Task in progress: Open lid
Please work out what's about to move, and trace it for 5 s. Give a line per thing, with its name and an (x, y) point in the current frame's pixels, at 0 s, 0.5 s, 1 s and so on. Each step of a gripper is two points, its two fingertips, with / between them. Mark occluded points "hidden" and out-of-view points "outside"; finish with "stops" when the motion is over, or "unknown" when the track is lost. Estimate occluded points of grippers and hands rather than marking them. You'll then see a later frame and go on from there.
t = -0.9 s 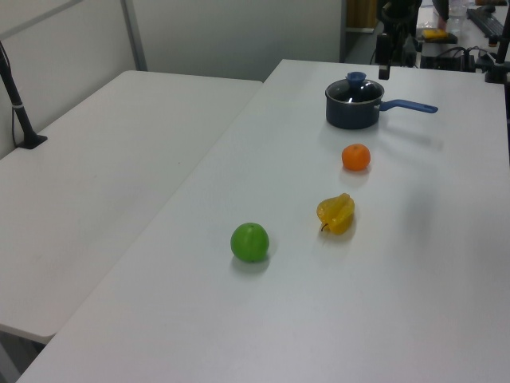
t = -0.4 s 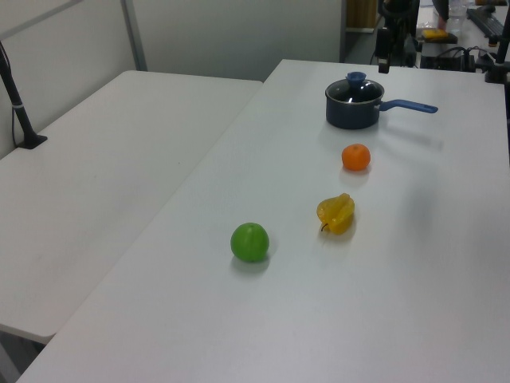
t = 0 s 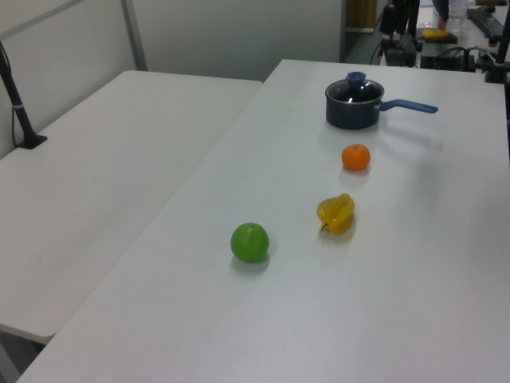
glass pot lid with blue knob: (355, 89) (355, 89) (355, 89) (355, 89) (355, 89) (355, 89) (354, 86) (344, 84) (320, 107) (304, 153) (298, 181)
gripper: (399, 34)/(385, 48) (396, 32)/(381, 43) (377, 62)/(363, 74) (369, 70)/(354, 82) (364, 74)/(349, 85) (360, 74)/(346, 85) (358, 76)/(347, 84) (350, 65)/(339, 73) (322, 85)/(310, 94) (305, 142)/(293, 153) (299, 162)/(287, 174)

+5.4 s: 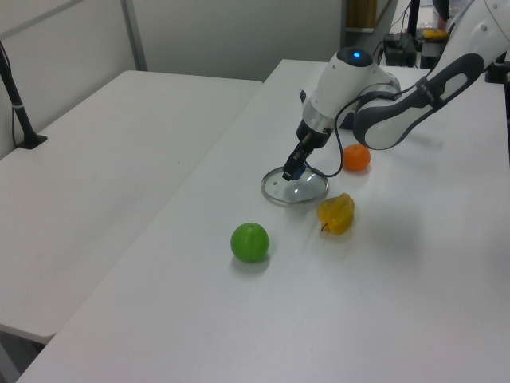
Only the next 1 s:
gripper: (297, 166)/(286, 179) (295, 151)/(280, 169) (325, 114)/(308, 132)

